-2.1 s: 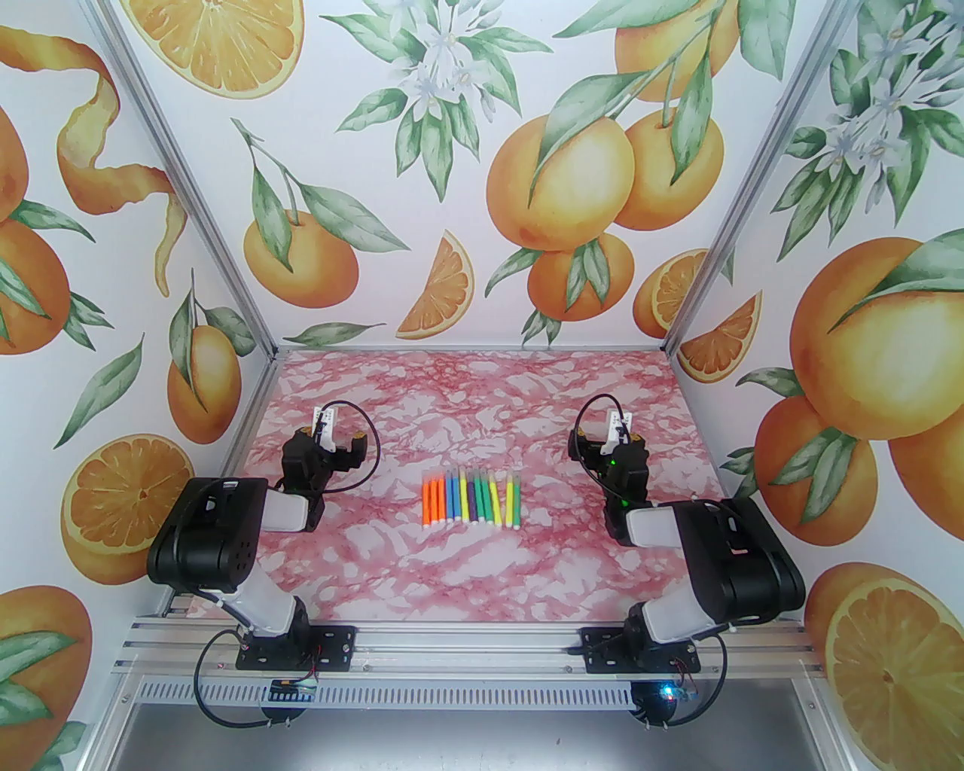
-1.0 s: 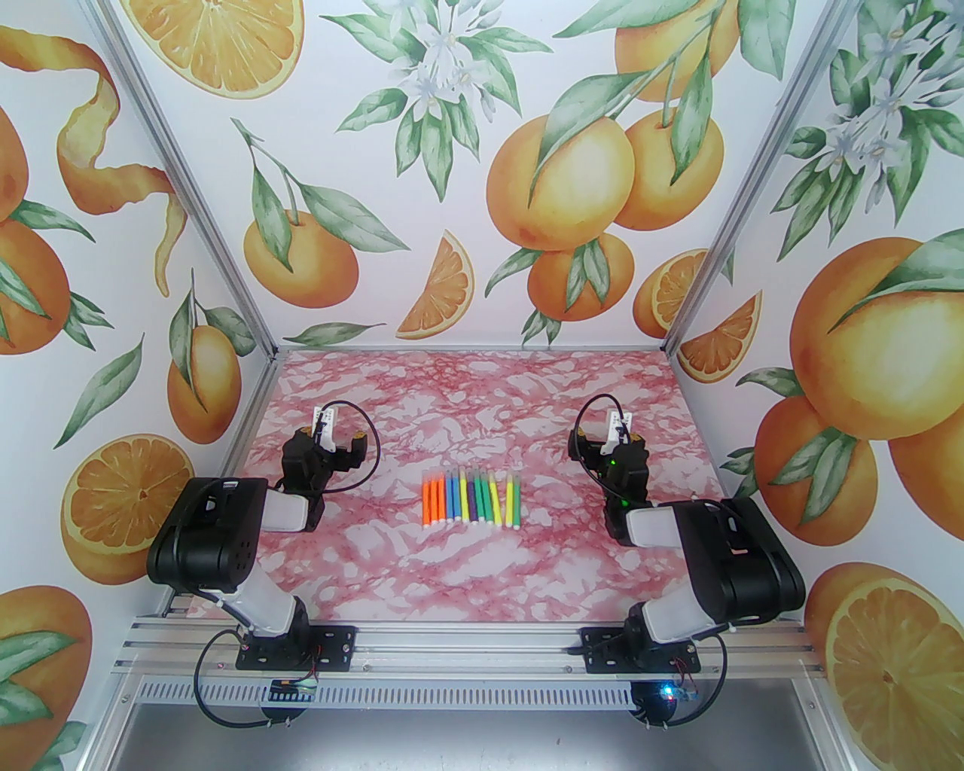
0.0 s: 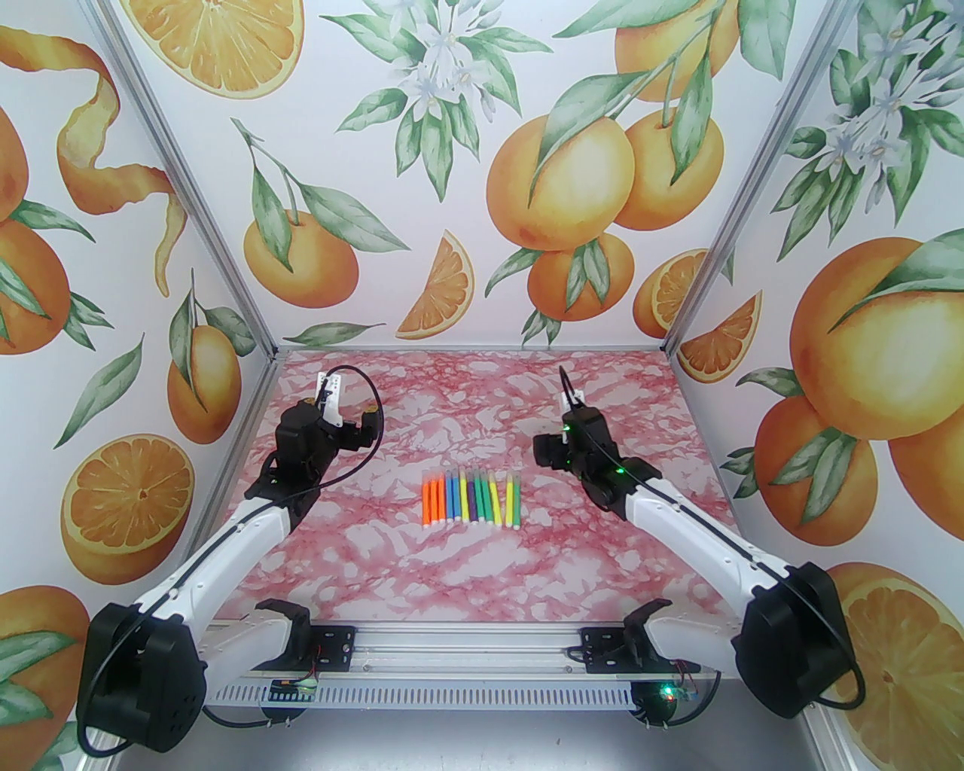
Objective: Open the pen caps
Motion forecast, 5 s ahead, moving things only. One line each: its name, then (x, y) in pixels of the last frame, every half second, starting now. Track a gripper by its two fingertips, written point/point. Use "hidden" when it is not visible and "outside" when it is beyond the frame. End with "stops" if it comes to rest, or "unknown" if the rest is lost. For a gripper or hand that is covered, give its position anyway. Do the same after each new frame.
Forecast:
green highlighter pen: (517, 504) (517, 504) (519, 504) (521, 503) (523, 503) (522, 485) (508, 473) (476, 468) (456, 465) stops
clear pen cap: (517, 477) hidden hidden hidden hidden hidden (500, 446) (466, 443) (445, 441) stops
left gripper: (310, 401)/(372, 410) (318, 413)/(381, 425) (317, 413)/(381, 425) (317, 413)/(380, 425) (316, 413)/(380, 425) (334, 414)/(390, 428) (358, 415)/(405, 432) (391, 418)/(427, 437) (416, 421)/(443, 440) (429, 425)/(449, 440) (443, 433)/(451, 440)
right gripper: (542, 441)/(597, 434) (518, 480)/(551, 474) (516, 490)/(544, 485) (514, 499)/(537, 495) (512, 509)/(530, 506) (516, 494)/(527, 492) (507, 484)/(514, 482) (477, 482)/(484, 478) (459, 480)/(465, 476) stops

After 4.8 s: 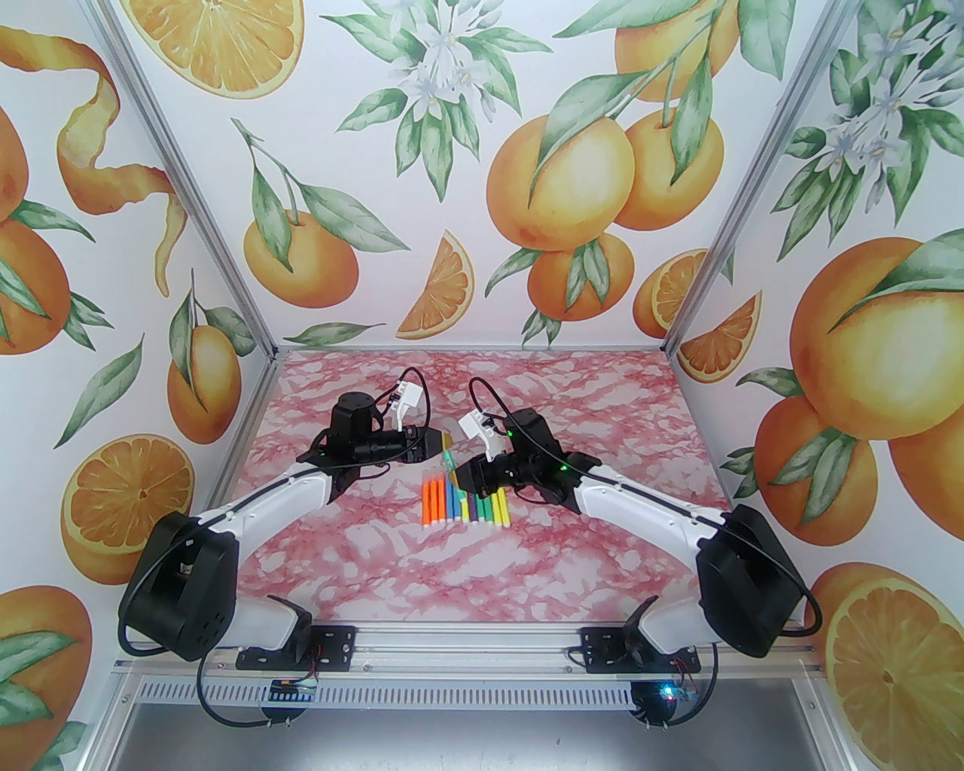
green highlighter pen: (453, 465) (454, 466) (456, 467) (464, 473) (497, 473) (543, 436) (568, 432) (574, 441) (575, 444) (575, 444) hidden
clear pen cap: (444, 441) (446, 441) (446, 438) (435, 424) hidden hidden hidden hidden hidden hidden hidden
left gripper: (438, 431)/(450, 441) (447, 435)/(452, 439) (447, 432)/(452, 437) (436, 420)/(441, 424) (403, 397)/(407, 401) (381, 414)/(386, 418) (376, 425)/(380, 428) (375, 427)/(380, 430) (369, 428)/(386, 432) (362, 426)/(390, 432) (354, 411)/(384, 419)
right gripper: (456, 480)/(462, 476) (456, 483)/(462, 478) (459, 486)/(465, 482) (471, 494)/(477, 489) (502, 491)/(508, 486) (541, 449)/(549, 447) (565, 441)/(573, 439) (571, 446)/(579, 445) (569, 449)/(584, 447) (568, 449)/(587, 447) (545, 443)/(565, 440)

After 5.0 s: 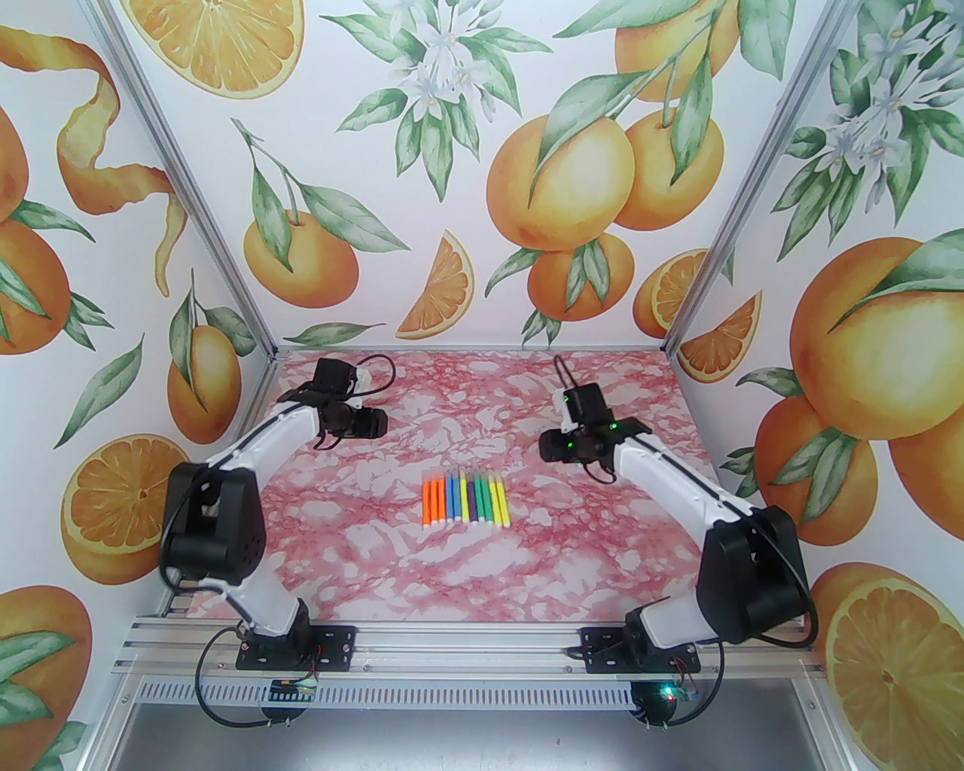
yellow highlighter pen: (503, 501) (503, 501) (503, 501) (503, 501) (503, 501) (502, 491) (487, 481) (475, 478) stops
clear pen cap: (499, 476) (499, 476) (499, 476) (499, 476) (499, 476) (494, 466) (477, 455) (465, 453) stops
left gripper: (354, 411)/(384, 419) (350, 416)/(378, 425) (346, 421)/(373, 430) (345, 423)/(372, 432) (347, 424)/(374, 433) (366, 426)/(391, 438) (408, 432)/(430, 447) (439, 432)/(456, 448) (450, 433)/(466, 447) (456, 437)/(470, 447) (468, 443)/(473, 447)
right gripper: (545, 443)/(565, 440) (514, 484)/(531, 478) (499, 504)/(515, 499) (497, 509)/(512, 504) (500, 509)/(510, 506) (502, 501)/(509, 498) (490, 494)/(496, 489) (479, 492)/(485, 488) stops

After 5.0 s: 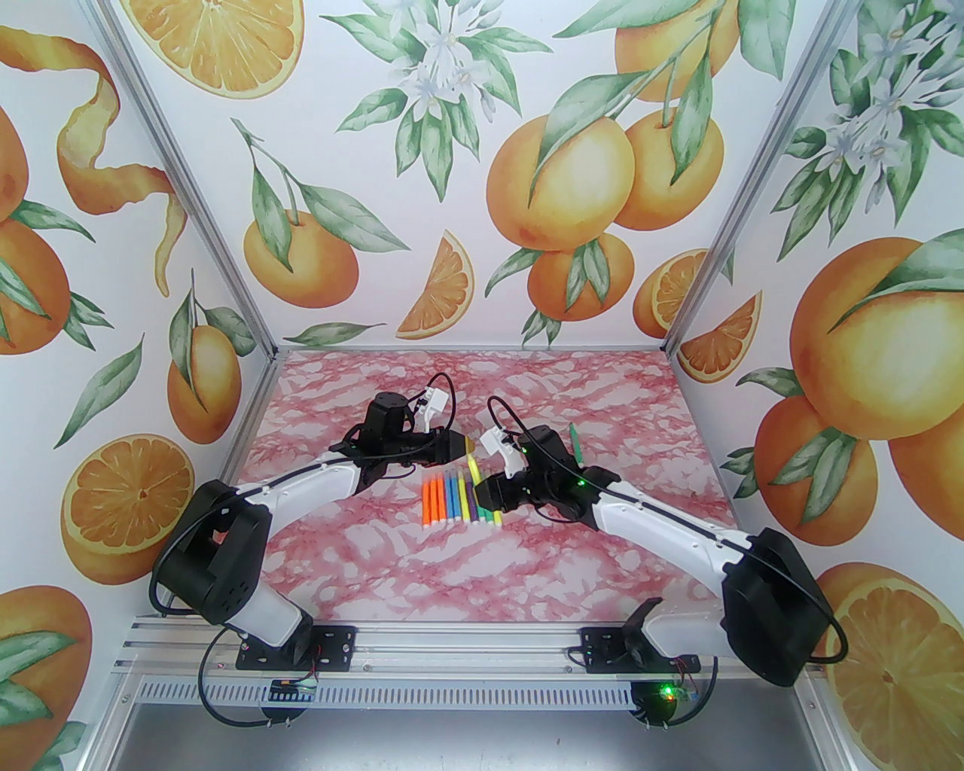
yellow highlighter pen: (477, 477) (477, 477) (474, 476) (472, 509) (522, 462) (572, 428) (593, 435) (595, 450) stops
clear pen cap: (468, 452) (468, 450) (464, 449) (437, 411) hidden hidden hidden hidden hidden hidden hidden
left gripper: (468, 443)/(473, 447) (468, 441)/(473, 446) (464, 441)/(468, 446) (437, 404)/(441, 408) (395, 405)/(400, 409) (365, 414)/(369, 417) (351, 423)/(356, 426) (354, 425)/(359, 428) (354, 425)/(359, 428) (348, 424)/(363, 429) (342, 423)/(367, 429)
right gripper: (479, 494)/(485, 489) (479, 494)/(485, 489) (477, 494)/(484, 489) (477, 528)/(484, 524) (524, 479)/(530, 476) (571, 441)/(578, 440) (590, 443)/(598, 441) (592, 455)/(600, 453) stops

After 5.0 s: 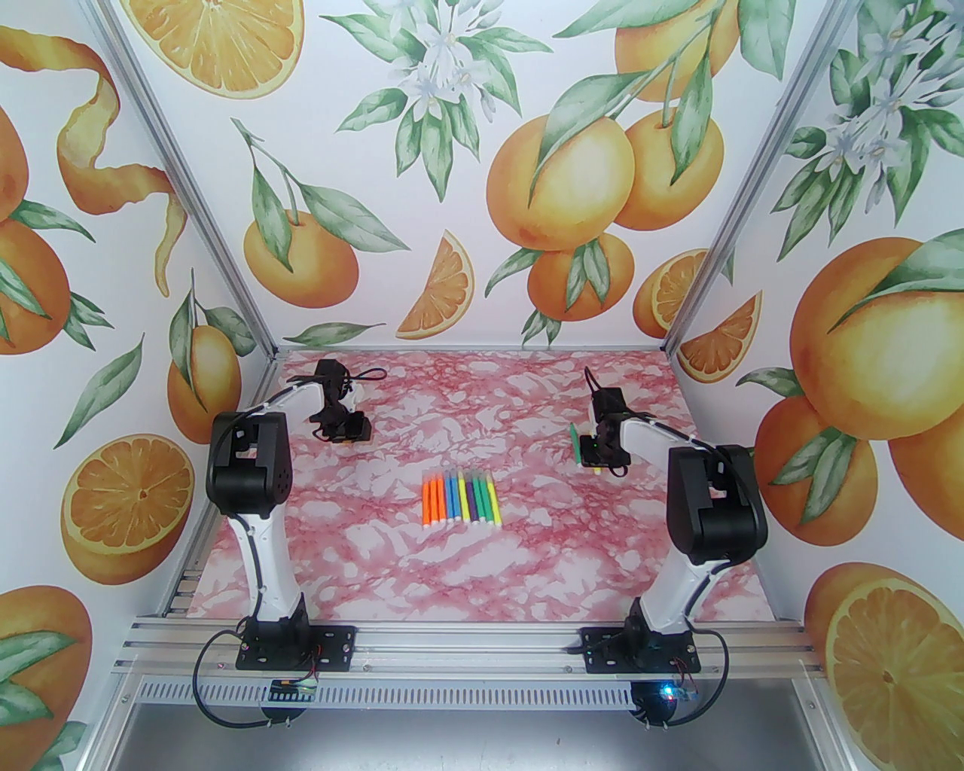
yellow highlighter pen: (496, 501) (496, 501) (496, 501) (496, 501) (496, 501) (498, 500) (500, 499) (501, 497) (502, 494) (491, 486) (478, 476)
clear pen cap: (490, 476) (490, 476) (490, 476) (490, 476) (490, 476) (491, 475) (492, 474) (493, 473) (491, 472) (480, 463) (468, 453)
left gripper: (342, 423)/(367, 429) (342, 414)/(371, 420) (337, 407)/(365, 415) (348, 414)/(375, 423) (348, 418)/(375, 427) (348, 419)/(375, 428) (348, 419)/(375, 428) (347, 417)/(374, 426) (345, 417)/(372, 426) (369, 421)/(393, 432) (396, 425)/(418, 438)
right gripper: (587, 456)/(605, 455) (579, 442)/(598, 440) (535, 455)/(554, 450) (500, 490)/(517, 484) (490, 506)/(507, 500) (492, 507)/(508, 501) (495, 507)/(510, 501) (498, 507)/(511, 501) (501, 506)/(509, 501) (492, 499)/(499, 494) (481, 491)/(487, 486)

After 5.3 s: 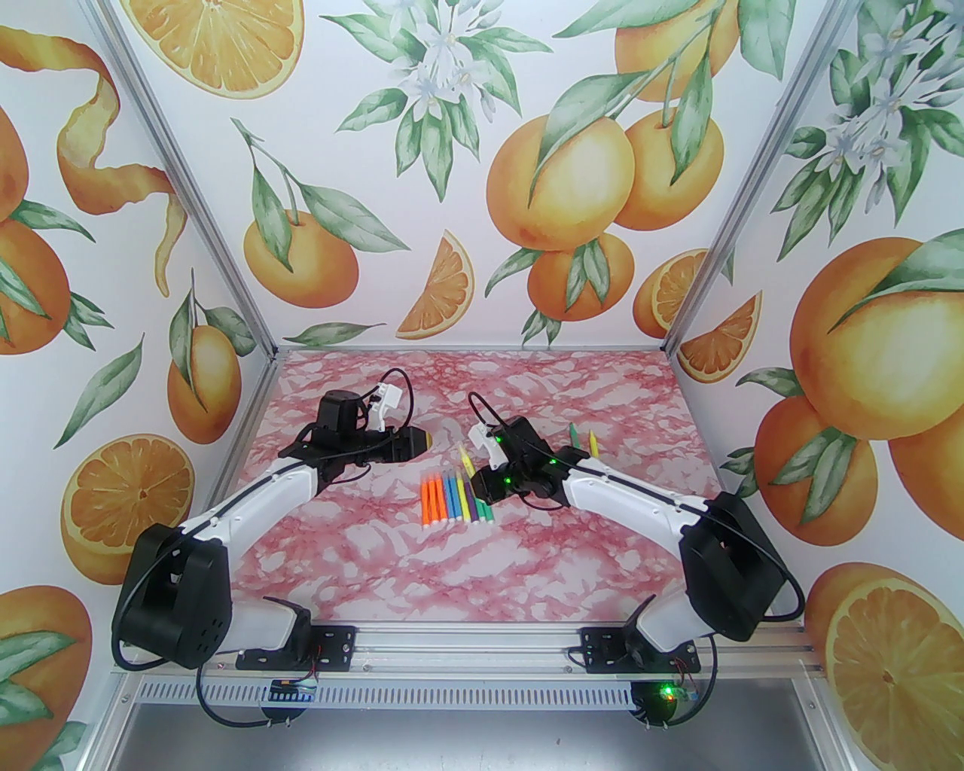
yellow highlighter pen: (471, 471) (460, 465) (458, 465) (458, 465) (459, 464) (459, 464) (465, 488) (490, 487) (562, 440) (599, 429) (608, 438)
clear pen cap: (461, 447) (450, 441) (448, 441) (450, 441) (451, 440) (452, 440) (438, 415) (419, 399) hidden hidden hidden
left gripper: (411, 428)/(431, 441) (427, 428)/(445, 441) (437, 428)/(451, 442) (443, 430)/(453, 441) (450, 434)/(456, 440) (452, 435)/(456, 440) (438, 410)/(443, 415) (410, 395)/(415, 400) (366, 407)/(370, 410) (346, 417)/(351, 420) (343, 426)/(348, 429)
right gripper: (474, 486)/(480, 482) (464, 482)/(470, 477) (462, 482)/(468, 477) (462, 481)/(468, 477) (461, 481)/(467, 476) (461, 479)/(467, 475) (468, 504)/(474, 499) (495, 503)/(501, 498) (562, 454)/(569, 451) (596, 438)/(603, 437) (605, 444)/(613, 443)

